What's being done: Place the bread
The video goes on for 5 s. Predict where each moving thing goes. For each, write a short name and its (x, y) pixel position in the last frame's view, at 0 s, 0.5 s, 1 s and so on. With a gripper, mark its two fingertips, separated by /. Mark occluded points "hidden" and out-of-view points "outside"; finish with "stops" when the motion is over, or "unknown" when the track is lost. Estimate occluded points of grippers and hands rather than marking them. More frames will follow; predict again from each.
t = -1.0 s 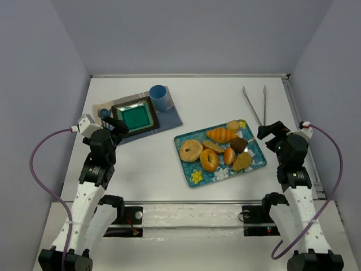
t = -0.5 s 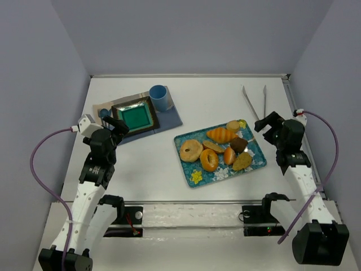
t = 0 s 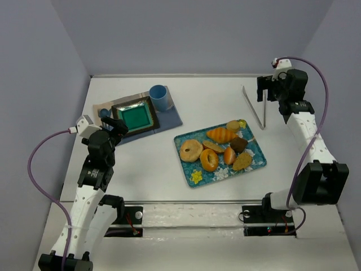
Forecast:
metal tongs: (257, 105) (257, 105) (257, 105) (258, 106) (260, 108) (265, 103) (255, 117) (227, 154) (227, 175) (224, 176) (223, 177)
robot's right gripper: (258, 90)/(279, 86) (253, 109)/(269, 103) (253, 114)/(269, 110) (251, 108)/(267, 106) (254, 110)/(265, 110) (260, 104)/(265, 105) (247, 119)/(254, 120) (222, 156)/(229, 154) (222, 175)/(233, 172) (219, 177)/(230, 172) (217, 181)/(228, 176)

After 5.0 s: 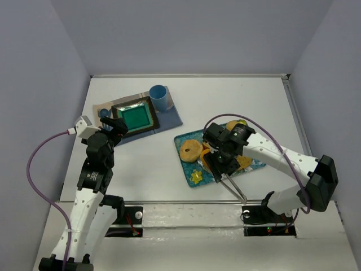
metal tongs: (223, 177) (222, 178) (216, 172) (192, 142) (153, 127) (150, 131) (162, 123) (193, 100) (245, 104) (267, 110) (266, 113)
glossy orange bagel: (209, 160) (209, 160) (204, 151) (177, 115) (136, 108) (134, 116) (130, 117) stops
robot's right gripper: (217, 181)/(228, 176) (216, 182)/(225, 177) (219, 177)/(225, 174) (190, 146)/(195, 143) (148, 130)/(152, 127) (147, 137)/(155, 131) (147, 134)/(154, 128) (178, 109)/(185, 105) (252, 100)/(261, 100) (260, 115)/(275, 116) (268, 98)/(287, 104)

